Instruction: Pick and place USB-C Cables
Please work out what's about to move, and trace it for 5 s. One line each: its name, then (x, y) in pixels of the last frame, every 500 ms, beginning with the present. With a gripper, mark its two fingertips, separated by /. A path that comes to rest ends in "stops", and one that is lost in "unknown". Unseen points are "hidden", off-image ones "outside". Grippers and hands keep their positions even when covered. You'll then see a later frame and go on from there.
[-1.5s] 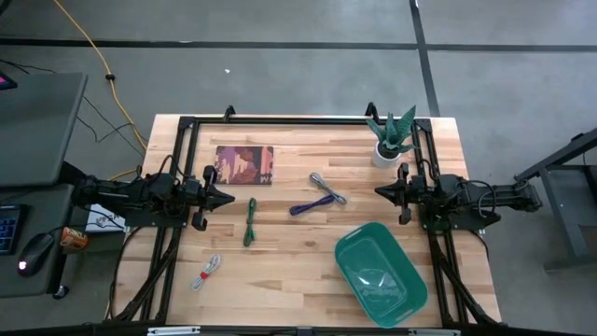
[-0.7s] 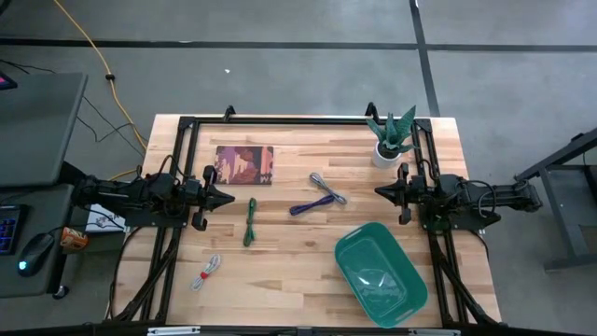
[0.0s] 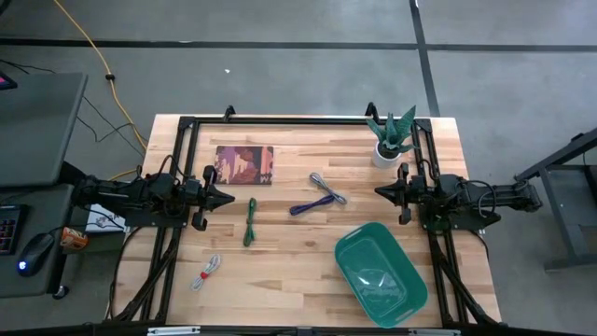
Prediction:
robot's right gripper: (375, 190)/(375, 190) (375, 190)/(375, 190) (375, 190)/(375, 190) (375, 190)/(375, 190) (375, 190)/(375, 190) (375, 190)/(375, 190) (375, 190)/(375, 190) (375, 190)/(375, 190) (375, 190)/(375, 190) (378, 185)/(378, 185) (362, 182)/(363, 175)

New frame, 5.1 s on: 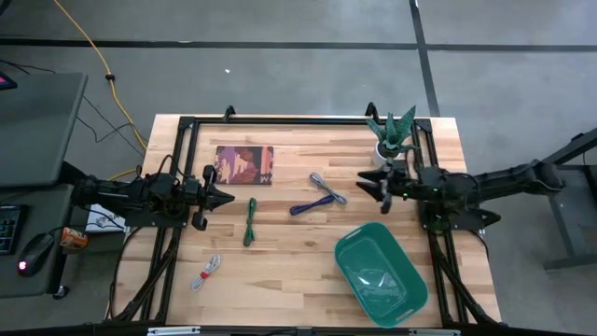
gray coiled cable: (328, 189) (328, 189) (328, 189) (328, 189) (328, 189) (329, 184) (314, 189) (303, 197) (298, 195) (277, 194) (267, 199)
robot's left gripper: (234, 199)/(234, 199) (234, 200)/(234, 200) (234, 200)/(234, 200) (234, 199)/(234, 200) (234, 200)/(234, 200) (234, 199)/(234, 200) (234, 199)/(234, 199) (233, 192)/(233, 192) (237, 181)/(236, 193) (254, 183)/(252, 200) (276, 196)/(274, 214)
robot's right gripper: (354, 182)/(356, 174) (321, 184)/(328, 177) (318, 190)/(325, 183) (320, 189)/(327, 182) (322, 188)/(328, 182) (328, 181)/(329, 181) (308, 191)/(308, 190) (301, 195)/(301, 195) (299, 192)/(299, 192) (271, 196)/(271, 196) (265, 199)/(265, 199)

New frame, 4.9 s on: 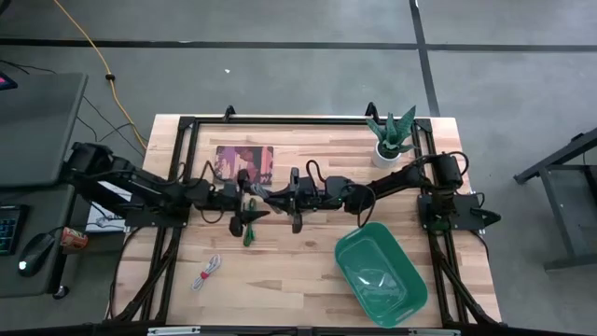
gray coiled cable: (267, 199) (267, 199) (268, 199) (280, 202) (308, 206) (337, 211) (362, 236) (371, 268) hidden hidden hidden
robot's left gripper: (272, 195)/(270, 213) (281, 194)/(281, 208) (281, 205)/(280, 211) (267, 191)/(267, 206) (255, 181)/(256, 196) (249, 179)/(250, 194) stops
robot's right gripper: (265, 199)/(265, 199) (265, 200)/(265, 200) (265, 201)/(265, 201) (281, 197)/(281, 197) (332, 193)/(332, 193) (336, 212)/(336, 212) (370, 235)/(370, 235) (377, 272)/(377, 272) (373, 278)/(374, 278) (370, 279)/(371, 277) (367, 284)/(372, 277)

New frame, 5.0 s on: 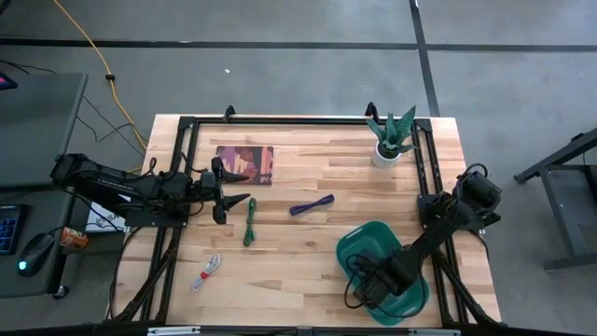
purple coiled cable: (312, 204) (312, 204) (312, 204) (312, 204) (312, 204) (305, 202) (299, 199) (292, 195) (285, 190) (293, 186) (307, 188)
robot's right gripper: (367, 284)/(372, 277) (352, 268)/(358, 256) (317, 233)/(320, 220) (312, 211)/(314, 199) (311, 207)/(311, 196) (313, 212)/(313, 202) (311, 208)/(311, 207) (281, 198)/(281, 198) (284, 192)/(284, 191) (284, 191)/(284, 191) (306, 184)/(306, 184)

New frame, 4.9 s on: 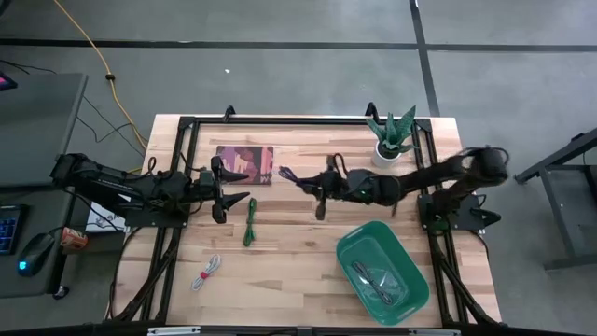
purple coiled cable: (298, 182) (339, 211) (368, 253) (373, 272) (367, 271) (360, 270) (362, 268) (363, 267) stops
green plastic bin: (382, 273) (382, 273) (382, 273) (382, 272) (373, 279) (363, 286) (366, 280) (369, 275) (372, 270) stops
robot's right gripper: (296, 183)/(296, 183) (339, 215)/(340, 215) (373, 258)/(373, 258) (377, 278)/(377, 278) (373, 278)/(374, 277) (363, 279)/(363, 278) (362, 264)/(363, 263) (381, 252)/(382, 251) (359, 272)/(359, 271) (363, 270)/(363, 269) (362, 274)/(363, 266)

